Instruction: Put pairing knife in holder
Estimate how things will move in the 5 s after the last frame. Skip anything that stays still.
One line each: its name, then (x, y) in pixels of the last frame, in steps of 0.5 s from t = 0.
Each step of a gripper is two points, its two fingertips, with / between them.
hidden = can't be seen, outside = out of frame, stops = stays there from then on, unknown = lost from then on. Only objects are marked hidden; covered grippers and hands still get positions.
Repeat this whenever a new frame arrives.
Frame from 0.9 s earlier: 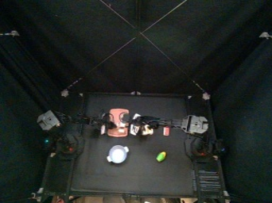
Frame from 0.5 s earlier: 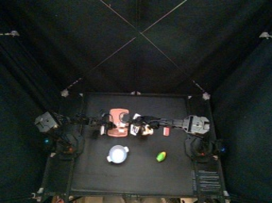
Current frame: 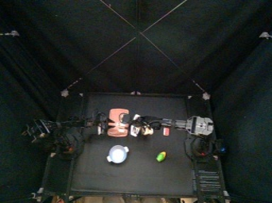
paring knife: (118, 125) (127, 117) (137, 119) (147, 121) (149, 126) stops
left gripper: (115, 122)/(114, 127) (110, 118)/(111, 123) (108, 117)/(109, 122) stops
right gripper: (125, 124)/(125, 126) (130, 118)/(129, 120) (139, 120)/(138, 121) (149, 121)/(147, 123) (151, 125)/(150, 127) stops

